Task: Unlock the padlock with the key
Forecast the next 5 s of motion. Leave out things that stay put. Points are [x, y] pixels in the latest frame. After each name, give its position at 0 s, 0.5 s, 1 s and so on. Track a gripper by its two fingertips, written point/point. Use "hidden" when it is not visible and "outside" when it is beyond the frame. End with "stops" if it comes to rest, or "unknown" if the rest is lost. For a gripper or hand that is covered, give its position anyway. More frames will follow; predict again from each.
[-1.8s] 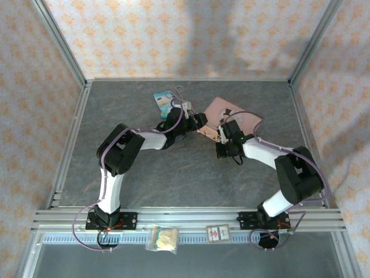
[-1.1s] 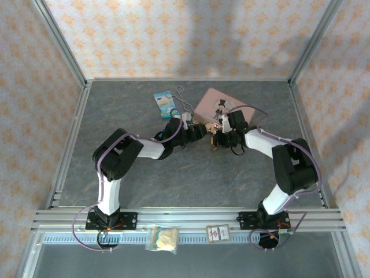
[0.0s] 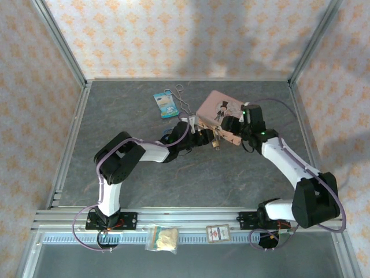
pink tin case: [227, 117] [227, 117] [227, 117] [222, 118] [217, 119] [212, 118] [213, 117] [213, 119] [209, 120] [218, 119] [220, 119]
brass padlock: [216, 142] [216, 142] [213, 142] [209, 144] [206, 144] [203, 141] [204, 138] [204, 138] [201, 138] [209, 137] [213, 138]
small silver key: [217, 149] [217, 149] [213, 149] [209, 151] [206, 151] [205, 147] [208, 144] [208, 142] [205, 144] [212, 141] [216, 142]
robot's left gripper: [206, 136]/[214, 133] [211, 139]/[220, 138] [211, 139]/[219, 139] [211, 141]/[213, 142] [206, 144]/[208, 143] [206, 138]/[208, 138] [208, 135]/[209, 134] [206, 134]/[207, 133] [201, 134]/[201, 134] [209, 132]/[209, 131] [217, 130]/[218, 129]
robot's right gripper: [225, 122]/[237, 126] [247, 117]/[260, 125] [246, 119]/[258, 127] [246, 120]/[257, 128] [244, 120]/[252, 126] [245, 121]/[255, 128] [234, 110]/[247, 119] [230, 120]/[240, 129] [229, 120]/[238, 129] [239, 120]/[248, 129] [247, 110]/[259, 119]

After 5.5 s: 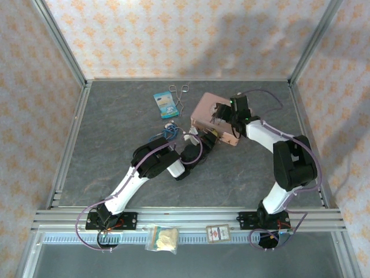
pink tin case: [220, 119] [216, 119] [214, 120] [219, 120] [221, 120] [223, 121] [225, 120] [225, 120] [229, 120] stops
brass padlock: [214, 138] [212, 139] [211, 140] [215, 139] [216, 139] [218, 139] [218, 139] [219, 139] [222, 140] stops
robot's left gripper: [215, 133]/[215, 132] [210, 134]/[210, 133] [210, 135]/[211, 135] [207, 138]/[208, 135] [204, 137]/[205, 135] [201, 141]/[203, 138] [192, 114]/[196, 111] [197, 114]/[203, 111] [203, 122]/[208, 119] [203, 115]/[209, 113] [203, 116]/[208, 113]
robot's right gripper: [222, 111]/[233, 116] [221, 109]/[231, 115] [222, 109]/[231, 116] [228, 109]/[237, 116] [227, 109]/[237, 116] [229, 116]/[243, 121] [219, 143]/[233, 147] [221, 142]/[237, 147] [223, 138]/[238, 142] [224, 144]/[237, 148] [226, 138]/[237, 142]

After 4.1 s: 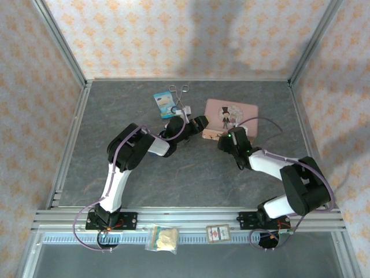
pink tin case: [230, 120] [231, 120] [231, 119] [232, 117] [232, 113] [231, 112] stops
brass padlock: [223, 141] [224, 140] [224, 139] [222, 138] [217, 136] [213, 138] [212, 137] [213, 140] [210, 152] [207, 159] [207, 159]
robot's left gripper: [203, 121]/[208, 118] [203, 115]/[209, 113] [203, 116]/[208, 113] [203, 117]/[208, 114] [203, 117]/[208, 114] [197, 121]/[201, 118] [181, 110]/[186, 107] [164, 119]/[169, 115] [150, 120]/[155, 116] [118, 124]/[131, 114] [96, 138]/[116, 129]
robot's right gripper: [223, 141]/[237, 144] [225, 144]/[237, 147] [226, 138]/[237, 142] [228, 137]/[232, 138] [218, 131]/[221, 131] [215, 135]/[222, 136] [208, 128]/[218, 127] [210, 133]/[218, 132] [208, 149]/[213, 149] [225, 122]/[241, 127] [273, 124]/[288, 136]

